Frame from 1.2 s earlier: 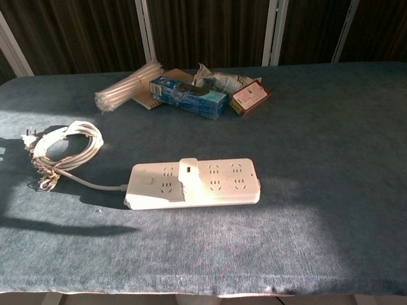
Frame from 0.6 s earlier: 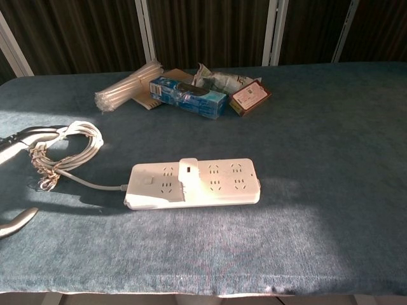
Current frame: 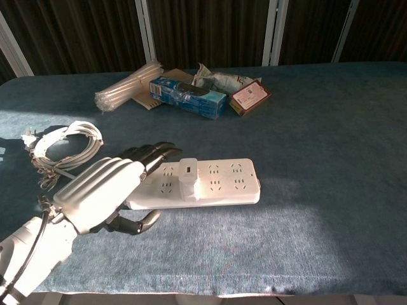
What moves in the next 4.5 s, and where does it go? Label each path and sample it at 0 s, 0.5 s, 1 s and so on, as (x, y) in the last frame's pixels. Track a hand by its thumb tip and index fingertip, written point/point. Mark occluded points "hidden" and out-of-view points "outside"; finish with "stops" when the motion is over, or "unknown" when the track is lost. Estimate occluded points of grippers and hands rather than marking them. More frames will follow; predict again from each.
white power strip: (193, 184) (195, 183) (198, 182) (200, 184) (203, 185) (202, 185) stops
white USB charger: (189, 179) (192, 176) (194, 175) (197, 177) (200, 179) (200, 174) (197, 164) (133, 158) (35, 177) (27, 188)
left robot hand: (158, 212)/(180, 151) (184, 202)/(202, 144) (195, 199)/(210, 146) (197, 201)/(211, 158) (200, 202)/(213, 158) (201, 198)/(212, 153) (199, 188)/(210, 143) (136, 182)/(151, 137) (40, 200)/(57, 154) (27, 204)/(41, 148)
right robot hand: outside outside outside outside (345, 185)/(297, 158) (311, 193)/(265, 171) (289, 203)/(245, 181) (328, 174)/(280, 145) (397, 127)/(346, 83) (406, 140)/(373, 91)

